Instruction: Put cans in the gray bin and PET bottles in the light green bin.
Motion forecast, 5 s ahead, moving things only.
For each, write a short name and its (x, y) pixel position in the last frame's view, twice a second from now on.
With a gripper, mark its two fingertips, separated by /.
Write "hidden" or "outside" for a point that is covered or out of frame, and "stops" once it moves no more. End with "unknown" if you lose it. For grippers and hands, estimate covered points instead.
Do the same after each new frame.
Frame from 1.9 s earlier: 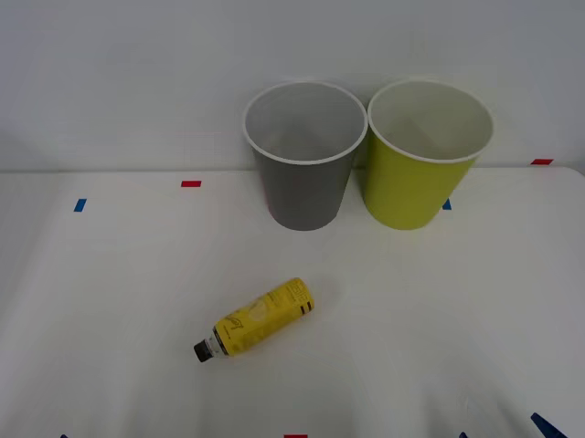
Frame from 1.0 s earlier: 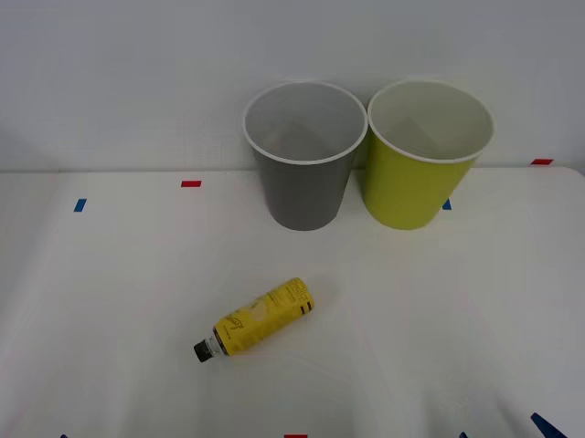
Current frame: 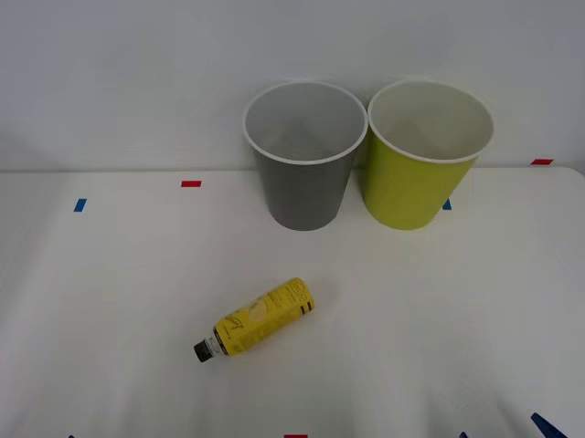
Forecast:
robot's left gripper: outside (95, 420)/(24, 392) (145, 409)/(96, 358) (169, 384)/(131, 326) (184, 365)/(155, 299) (200, 356)/(183, 288) (204, 327)/(187, 263) (211, 333)/(197, 267) (218, 338)/(215, 269) (241, 339)/(241, 271) (271, 337)/(264, 268)

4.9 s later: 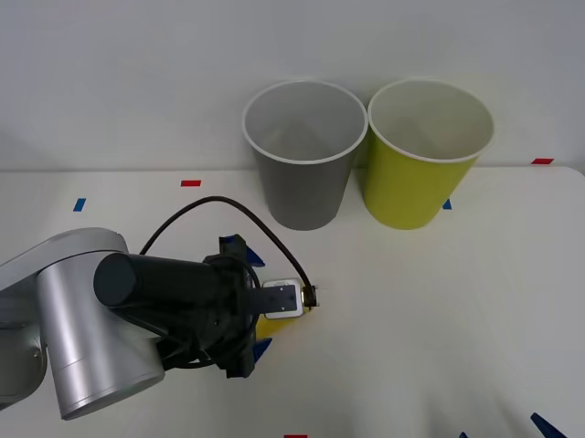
robot's left gripper: (268, 337)/(263, 269) (284, 337)/(263, 273) (295, 335)/(270, 274) (299, 333)/(274, 275) (295, 339)/(270, 284) (298, 335)/(273, 281) (298, 336)/(273, 286) (296, 346)/(273, 296) (291, 336)/(267, 287) (288, 322)/(278, 303) (286, 321)/(281, 311)

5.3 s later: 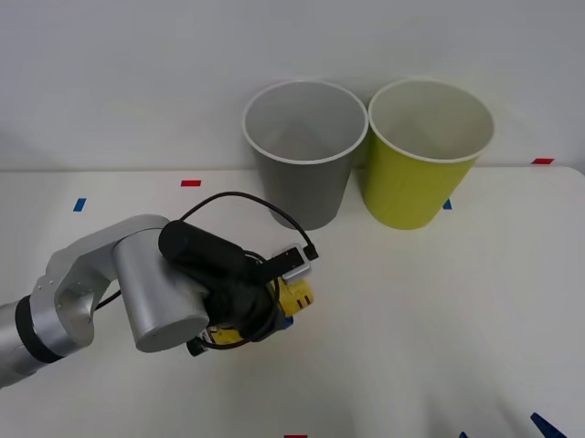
yellow PET bottle with black cap: (254, 313) (204, 291) (161, 252) (154, 194) (179, 123) (218, 64) (297, 20) (373, 8) (437, 5) (460, 11) (468, 16)
robot's left gripper: (285, 311)/(280, 301) (241, 284)/(234, 272) (198, 243)/(188, 232) (191, 182)/(179, 170) (215, 110)/(202, 98) (250, 48)/(237, 37) outside outside outside outside outside

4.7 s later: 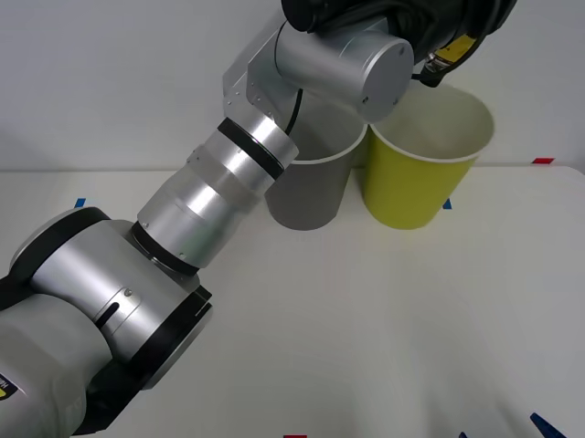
yellow PET bottle with black cap: (465, 13) (469, 18) (464, 23) (457, 28) (449, 48) (434, 100) (420, 153) (418, 160) stops
robot's left gripper: outside outside outside outside outside outside (574, 10)/outside (494, 8)/outside (297, 94)/(231, 51) (215, 131)/(142, 100) (160, 183)/(82, 158)

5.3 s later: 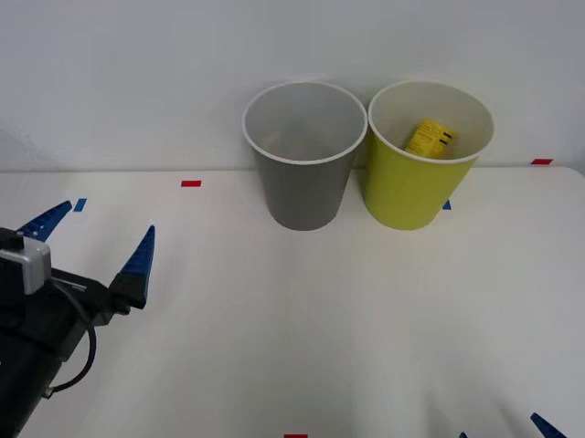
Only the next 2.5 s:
robot's left gripper: (149, 230)/(72, 207) (131, 301)/(54, 282) (123, 382)/(46, 370) (104, 428)/(19, 427) stops

